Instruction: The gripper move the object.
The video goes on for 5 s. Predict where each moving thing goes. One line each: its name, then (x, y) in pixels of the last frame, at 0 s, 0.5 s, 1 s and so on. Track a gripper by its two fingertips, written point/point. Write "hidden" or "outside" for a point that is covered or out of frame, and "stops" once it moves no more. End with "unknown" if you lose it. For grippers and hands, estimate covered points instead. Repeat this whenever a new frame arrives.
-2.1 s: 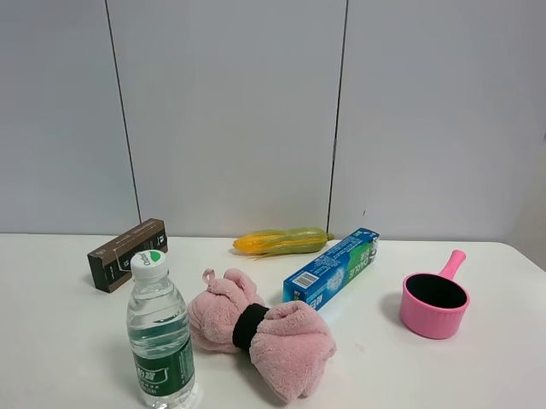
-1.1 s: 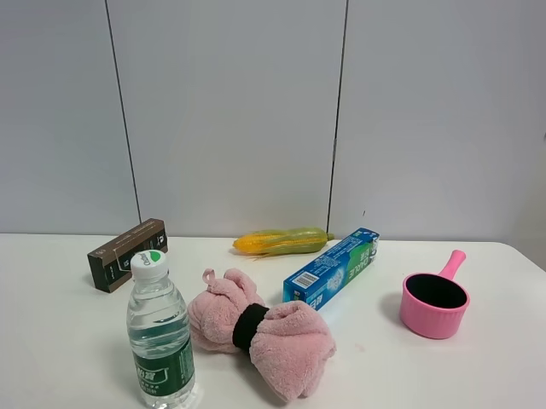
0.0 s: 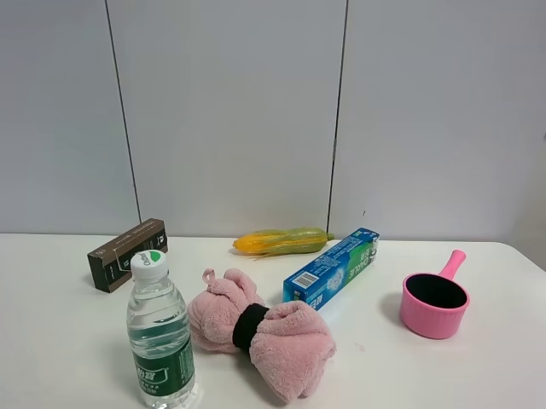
black robot gripper: outside outside outside outside (139, 118)/(203, 122) (228, 159)/(289, 169) (260, 200)/(321, 216) (288, 228)/(348, 249) (290, 250)/(348, 272) (297, 271)/(340, 288) (305, 292)/(330, 302)

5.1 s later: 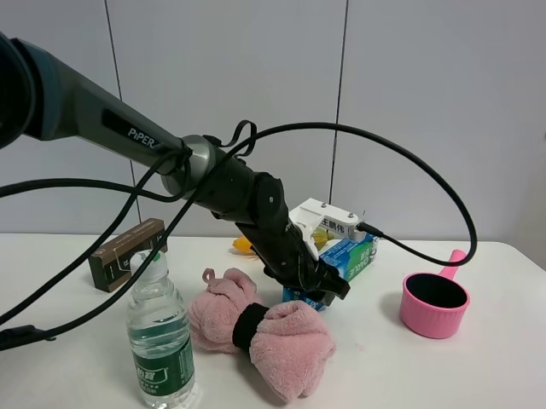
blue and green toothpaste box: (331, 270) (333, 250) (332, 177) (248, 191) (164, 206) (157, 236) (157, 255) (161, 256) (172, 261) (175, 265) (176, 266)
black robot gripper: (307, 297)/(328, 305) (304, 268)/(323, 276) (302, 195)/(322, 202) (223, 203)/(240, 211) (143, 211)/(158, 219) (133, 247)/(149, 255) (130, 270)/(148, 279) (136, 272)/(155, 281) (148, 278)/(167, 287) (150, 283)/(170, 291) (138, 278)/(179, 294)

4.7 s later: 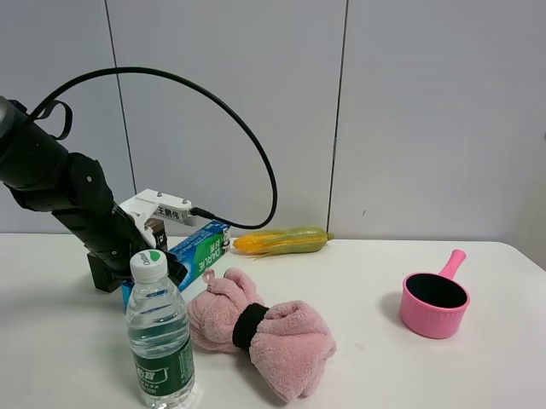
black robot gripper: (151, 285)/(171, 293) (131, 275)/(184, 295) (127, 217)/(183, 234) outside outside outside outside outside outside outside outside

